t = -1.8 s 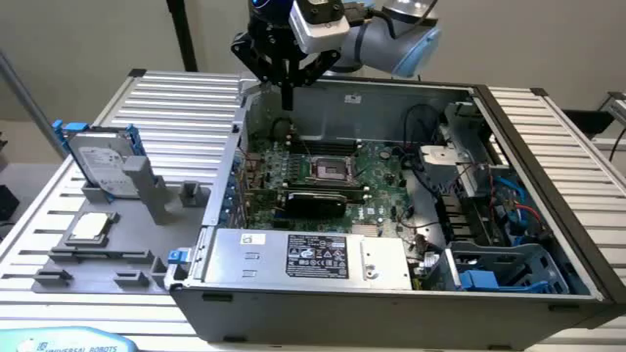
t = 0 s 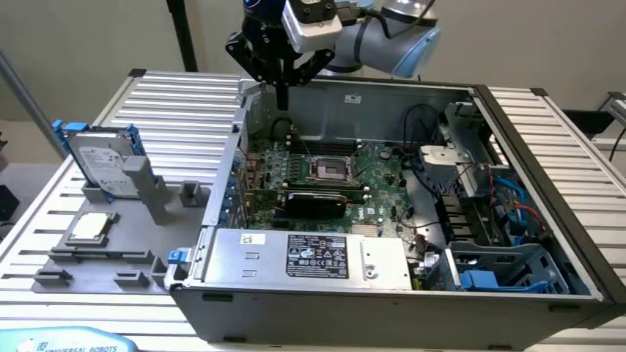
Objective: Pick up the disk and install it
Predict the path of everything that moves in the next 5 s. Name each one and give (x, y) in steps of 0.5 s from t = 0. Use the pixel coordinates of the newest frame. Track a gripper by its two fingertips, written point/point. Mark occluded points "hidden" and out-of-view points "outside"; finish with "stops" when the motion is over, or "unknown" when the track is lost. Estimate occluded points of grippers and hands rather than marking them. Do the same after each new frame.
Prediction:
gripper: (283, 109)/(283, 109) (267, 108)/(267, 108) (250, 107)/(250, 107) (234, 105)/(233, 105) (217, 104)/(216, 104) (200, 102)/(200, 102) (183, 101)/(183, 101) (166, 99)/(166, 99) (150, 98)/(149, 98) (133, 98)/(132, 98) (116, 100)/(116, 100)

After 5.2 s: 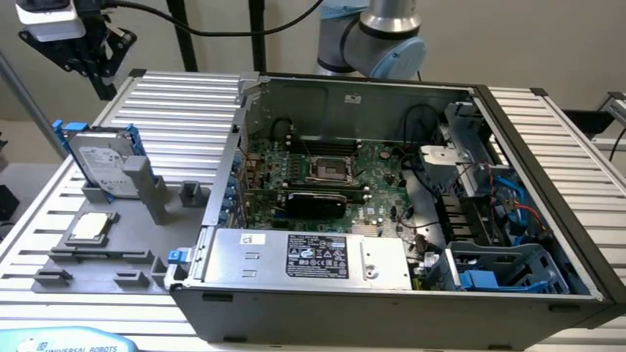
gripper: (110, 100)/(110, 100) (94, 102)/(93, 102) (78, 104)/(77, 104) (64, 106)/(63, 106) stops

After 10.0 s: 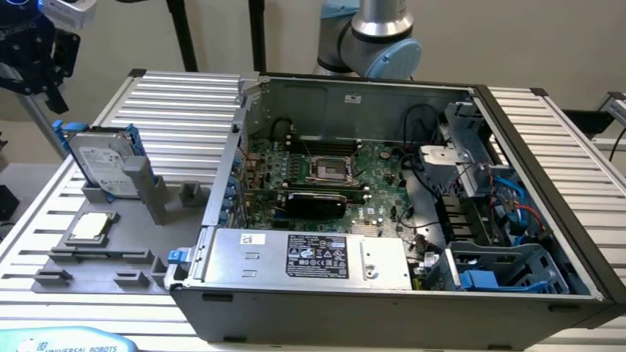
gripper: (60, 114)/(60, 114) (61, 114)/(60, 114) (61, 115)/(61, 115) (62, 115)/(61, 116) (62, 116)/(62, 117) (64, 117)/(64, 117) (67, 116)/(66, 117) (68, 116)/(68, 116) (70, 114)/(67, 118) (75, 111)/(63, 124) (79, 112)/(63, 130)

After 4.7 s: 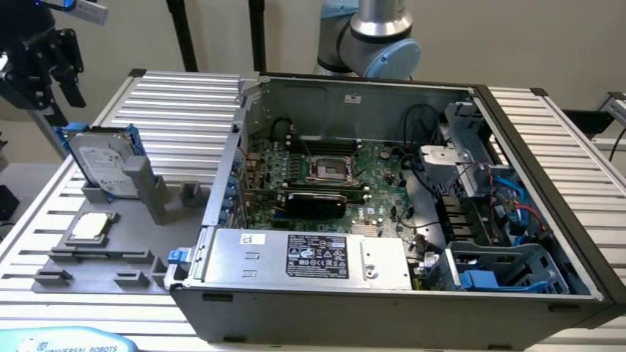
gripper: (77, 111)/(63, 127) (80, 114)/(64, 132) (83, 119)/(67, 137) (86, 124)/(70, 142) (88, 128)/(73, 146) (91, 133)/(75, 151) (93, 137)/(78, 155) stops

